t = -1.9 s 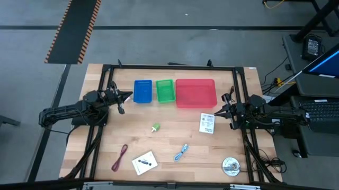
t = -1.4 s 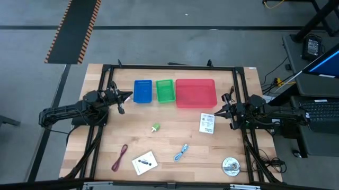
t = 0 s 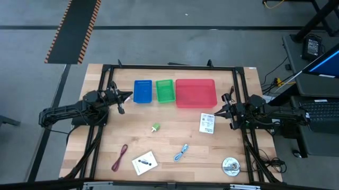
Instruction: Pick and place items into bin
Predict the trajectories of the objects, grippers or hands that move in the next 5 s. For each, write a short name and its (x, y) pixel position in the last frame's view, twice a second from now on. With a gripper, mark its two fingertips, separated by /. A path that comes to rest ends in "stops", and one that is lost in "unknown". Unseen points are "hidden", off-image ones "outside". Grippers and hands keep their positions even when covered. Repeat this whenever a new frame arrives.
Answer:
robot's left gripper: (132, 92)/(132, 92) (132, 92)/(132, 92) (132, 92)/(132, 92) (132, 92)/(132, 92) (132, 92)/(132, 92) (133, 95)/(133, 96) (133, 93)/(133, 93) (137, 94)/(137, 94) (137, 91)/(137, 91) (136, 88)/(136, 88) (135, 86)/(135, 86)
robot's right gripper: (215, 114)/(215, 114) (215, 114)/(215, 114) (215, 114)/(215, 114) (215, 114)/(215, 114) (215, 114)/(215, 114) (215, 114)/(215, 114) (213, 101)/(213, 101) (217, 92)/(217, 92) (215, 87)/(215, 87) (217, 84)/(217, 84) (226, 88)/(226, 88)

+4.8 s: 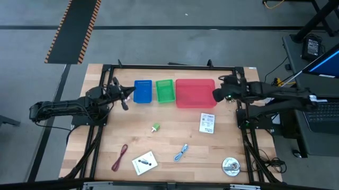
black coiled cable: (230, 95) (230, 95) (230, 95) (230, 95) (230, 95) (230, 95) (230, 95) (230, 95) (229, 92) (225, 86) (217, 85)
robot's right gripper: (222, 85)/(222, 85) (226, 90)/(226, 90) (227, 93)/(232, 91) (230, 93)/(235, 93) (229, 96)/(233, 96) (228, 97)/(232, 98) (228, 99)/(232, 99) (228, 100)/(231, 101) (229, 101)/(230, 101) (224, 90)/(224, 90) (215, 86)/(215, 86)

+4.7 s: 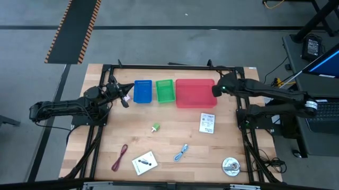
black coiled cable: (223, 83) (213, 86) (202, 88) (197, 88) (194, 89) (194, 89) (193, 90) (192, 91) (192, 92) stops
robot's right gripper: (223, 85)/(223, 85) (211, 89)/(211, 89) (206, 94)/(206, 94) (203, 94)/(203, 94) (201, 93)/(201, 93) (201, 94)/(201, 94) (199, 96)/(199, 96) (198, 95)/(198, 95) (198, 96)/(199, 96) (200, 96)/(201, 94) (199, 92)/(200, 91)

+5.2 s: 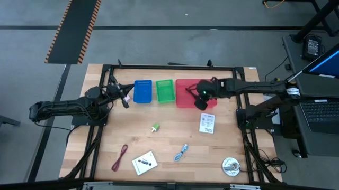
robot's left gripper: (135, 84)/(135, 85) (143, 98)/(143, 98) (153, 104)/(153, 104) (168, 112)/(168, 112) (181, 116)/(181, 116) (185, 120)/(185, 120) (186, 120)/(186, 120) (186, 121)/(186, 121) (187, 126)/(186, 126) (186, 132)/(186, 132) (187, 127)/(185, 132)
robot's right gripper: (200, 95)/(201, 94) (205, 108)/(205, 108) (206, 113)/(206, 113) (213, 112)/(213, 112) (214, 115)/(214, 115) (216, 116)/(216, 116) (214, 116)/(214, 116) (215, 117)/(215, 117) (213, 119)/(213, 119) (212, 120)/(212, 120) (211, 120)/(211, 120)

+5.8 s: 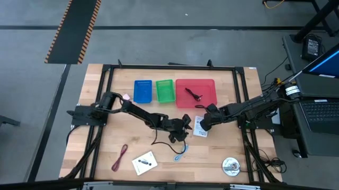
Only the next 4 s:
white packet with printed label: (201, 127) (201, 127) (200, 128) (200, 129) (201, 128) (199, 126) (192, 120) (180, 110) (172, 101)
robot's left gripper: (192, 129)/(189, 133) (195, 127)/(192, 131) (197, 127)/(194, 131) (197, 127)/(196, 129) (197, 127)/(196, 128) (196, 124)/(195, 125) (188, 121)/(187, 122) (174, 108)/(174, 109) (166, 98)/(166, 100)
robot's right gripper: (210, 122)/(210, 122) (208, 122)/(208, 122) (207, 123)/(207, 123) (206, 123)/(206, 123) (205, 122)/(205, 122) (206, 123)/(206, 123) (204, 122)/(204, 122) (197, 123)/(197, 123) (194, 114)/(194, 114)

